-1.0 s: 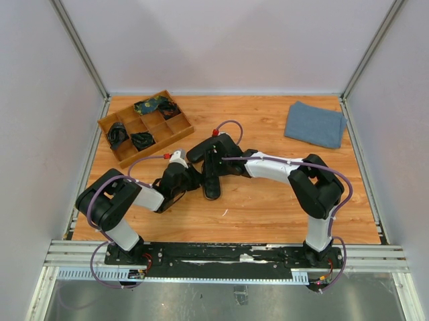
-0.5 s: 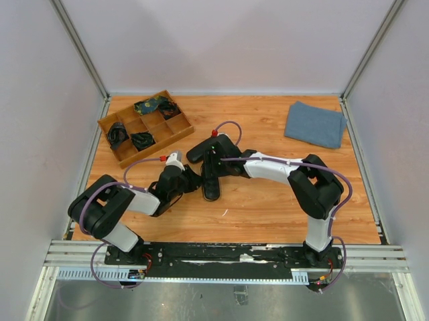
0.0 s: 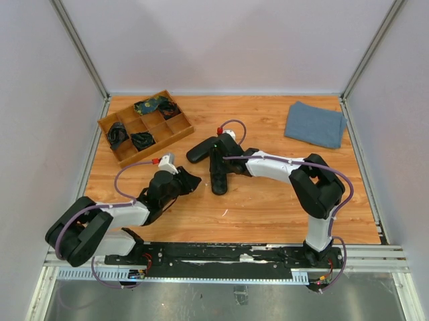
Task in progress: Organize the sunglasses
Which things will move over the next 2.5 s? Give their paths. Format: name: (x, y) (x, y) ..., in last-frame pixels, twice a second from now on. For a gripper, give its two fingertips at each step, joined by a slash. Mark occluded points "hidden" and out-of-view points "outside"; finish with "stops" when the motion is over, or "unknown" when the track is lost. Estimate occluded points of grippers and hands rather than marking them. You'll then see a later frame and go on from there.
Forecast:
black sunglasses case: (219, 177) (234, 165) (237, 162) stops
robot's left gripper: (196, 179)/(200, 178) (185, 186)/(194, 184) (176, 190)/(192, 186) (171, 188)/(186, 186) (169, 190)/(185, 188) (164, 188)/(181, 186)
robot's right gripper: (212, 169)/(226, 168) (230, 157)/(243, 156) (229, 153)/(250, 152) (260, 166)/(283, 167) (276, 179)/(298, 178) (275, 182)/(297, 181)

